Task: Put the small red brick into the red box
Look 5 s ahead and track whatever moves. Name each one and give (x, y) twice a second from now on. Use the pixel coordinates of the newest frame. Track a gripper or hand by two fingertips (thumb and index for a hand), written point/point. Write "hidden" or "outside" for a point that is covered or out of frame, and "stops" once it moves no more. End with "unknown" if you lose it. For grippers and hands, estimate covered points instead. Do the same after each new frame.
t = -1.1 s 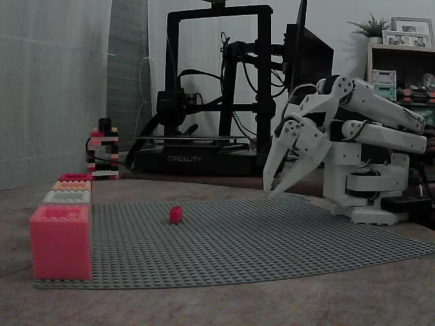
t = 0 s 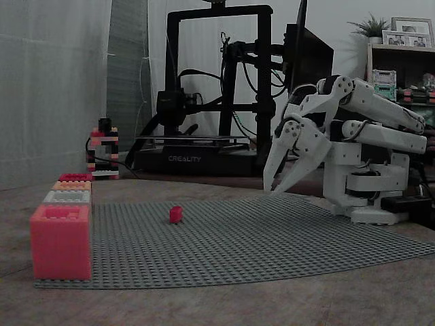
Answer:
small red brick: (176, 215) (176, 215) (176, 215) (176, 215) (176, 215) (175, 212) (135, 178) (97, 157) (81, 165) (78, 175) hidden
human hand: outside outside (411, 105)/(408, 111) (405, 103)/(403, 109) (403, 103)/(400, 109) (402, 103)/(399, 109) (398, 103)/(395, 110) (395, 106)/(391, 112) (393, 107)/(389, 114) (394, 106)/(390, 112) (396, 104)/(393, 110)
gripper: (269, 195)/(269, 195) (260, 182)/(250, 176) (222, 188)/(201, 184) (193, 202)/(172, 198) (188, 210)/(167, 207) (185, 218)/(175, 216) (138, 182)/(134, 180) (96, 158)/(93, 155) (83, 165)/(80, 161) (81, 172)/(75, 165) (93, 138)/(93, 138)

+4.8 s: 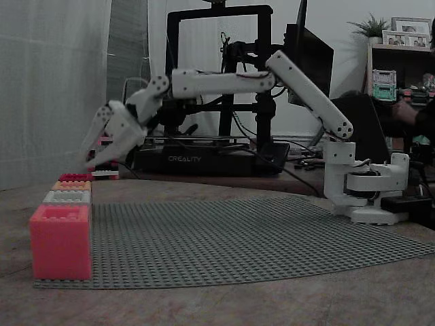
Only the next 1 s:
gripper: (81, 167)/(81, 166) (164, 137)/(164, 137) (261, 189)/(261, 189)

